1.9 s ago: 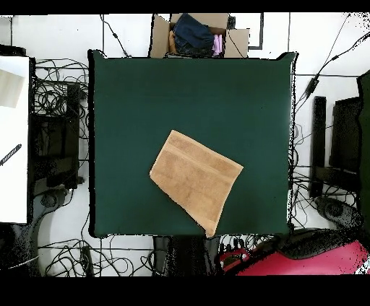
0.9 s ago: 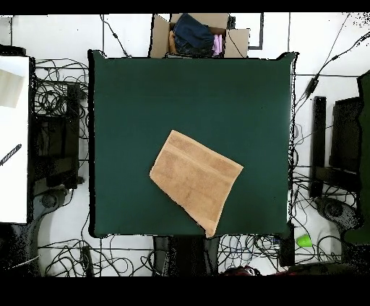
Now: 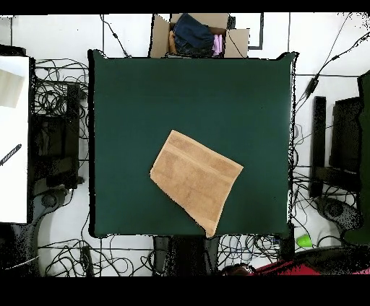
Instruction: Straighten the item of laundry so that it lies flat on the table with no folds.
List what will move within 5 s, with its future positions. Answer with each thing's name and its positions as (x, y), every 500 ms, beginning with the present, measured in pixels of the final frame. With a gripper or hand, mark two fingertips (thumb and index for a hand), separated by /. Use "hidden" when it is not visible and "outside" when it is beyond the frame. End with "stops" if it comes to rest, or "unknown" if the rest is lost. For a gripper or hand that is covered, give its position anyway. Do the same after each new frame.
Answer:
gripper: (224, 269)/(233, 265) (223, 261)/(232, 257) (223, 255)/(232, 251) (225, 245)/(233, 242) (227, 239)/(236, 236) (227, 240)/(235, 237) (222, 255)/(231, 251) (222, 263)/(231, 258) (220, 268)/(230, 263) (222, 274)/(232, 270) (220, 274)/(230, 270)

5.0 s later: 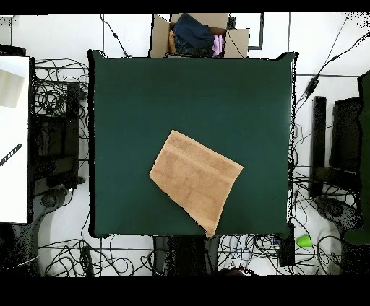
gripper: (221, 274)/(230, 270) (214, 270)/(224, 265) (209, 266)/(218, 260) (206, 262)/(215, 256) (205, 257)/(213, 251) (205, 254)/(213, 249) (205, 251)/(213, 245) stops

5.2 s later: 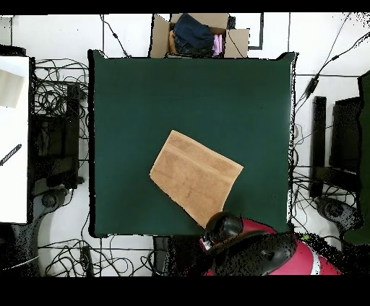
gripper: (205, 246)/(213, 241) (202, 239)/(211, 233) (201, 232)/(209, 227) (200, 226)/(208, 221) (199, 222)/(208, 217) (199, 220)/(207, 215) (199, 221)/(207, 215) (201, 220)/(209, 214) (200, 216)/(209, 210) stops

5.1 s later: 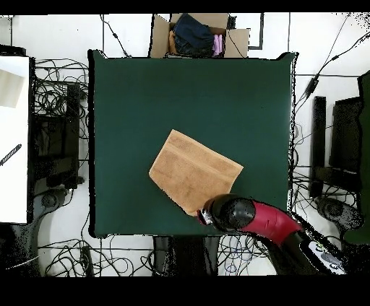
gripper: (201, 214)/(210, 208) (204, 214)/(213, 209) (208, 215)/(217, 209) (208, 216)/(218, 211) (204, 222)/(214, 217) (199, 231)/(208, 226) (202, 237)/(210, 231) (202, 241)/(210, 236) (201, 248)/(210, 243) (205, 253)/(214, 247) (205, 254)/(215, 249)

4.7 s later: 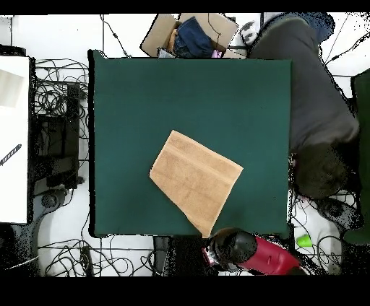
green plastic cup: (304, 241) (304, 241) hidden (304, 102) (336, 45) (360, 27) hidden hidden hidden hidden hidden
hand on the right: outside (302, 238)/(306, 244) outside (304, 97)/(309, 103) (333, 38)/(342, 42) outside outside outside outside outside outside
gripper: (206, 254)/(215, 249) (204, 252)/(214, 247) (203, 247)/(212, 242) (200, 243)/(208, 239) (200, 236)/(208, 231) (198, 231)/(206, 227) (200, 226)/(209, 222) (201, 219)/(209, 214) (198, 212)/(206, 208) stops

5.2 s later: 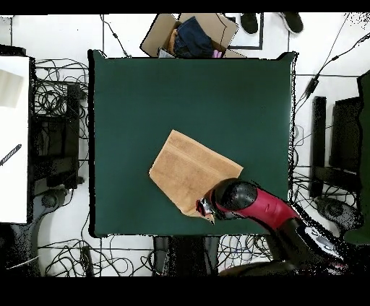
gripper: (199, 208)/(208, 204) (202, 210)/(212, 205) (202, 209)/(212, 204) (199, 211)/(209, 207) (196, 213)/(205, 210) (192, 216)/(201, 212) (191, 215)/(200, 211) (191, 208)/(200, 204) (192, 199)/(201, 195) (194, 191)/(202, 188) (194, 186)/(203, 183)

